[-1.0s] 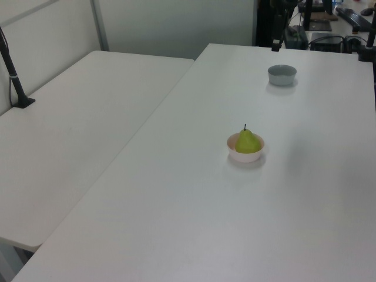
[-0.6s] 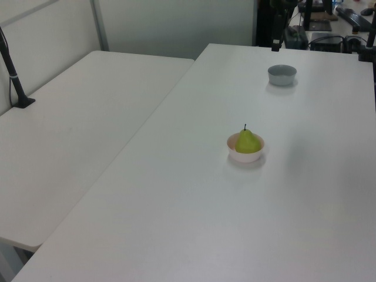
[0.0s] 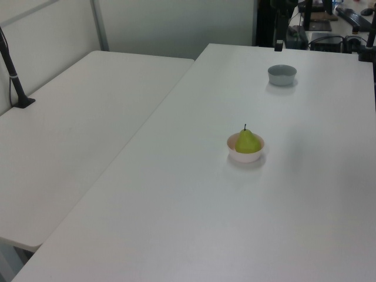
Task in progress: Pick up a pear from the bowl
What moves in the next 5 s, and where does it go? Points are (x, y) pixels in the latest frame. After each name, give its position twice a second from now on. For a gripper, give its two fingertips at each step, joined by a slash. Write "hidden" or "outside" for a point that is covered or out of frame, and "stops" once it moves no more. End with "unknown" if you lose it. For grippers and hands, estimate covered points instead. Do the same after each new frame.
green pear: (247, 143) (247, 143) (247, 143) (247, 143) (247, 143) (247, 144) (246, 143) (252, 117) (265, 82) (274, 52) (284, 37)
gripper: (278, 41)/(278, 51) (279, 53)/(285, 65) (267, 77)/(273, 90) (257, 101)/(260, 114) (253, 123)/(256, 137) (248, 137)/(251, 149) (247, 139)/(249, 148) (252, 113)/(254, 122) (266, 76)/(268, 83) (274, 48)/(275, 55) (285, 30)/(287, 36)

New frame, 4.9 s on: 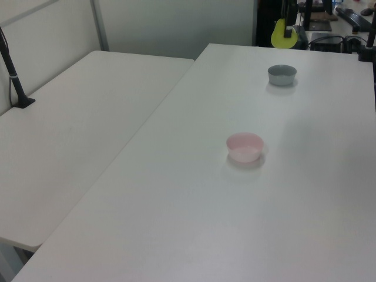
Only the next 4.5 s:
green pear: (284, 35) (287, 43) (287, 61) (277, 83) (273, 92) stops
gripper: (285, 32)/(287, 37) (288, 38)/(290, 45) (289, 57)/(290, 64) (279, 79)/(278, 85) (275, 88)/(275, 94) (276, 79)/(276, 88) (298, 44)/(294, 51) (297, 26)/(286, 32) (287, 24)/(278, 31) (282, 35)/(276, 43)

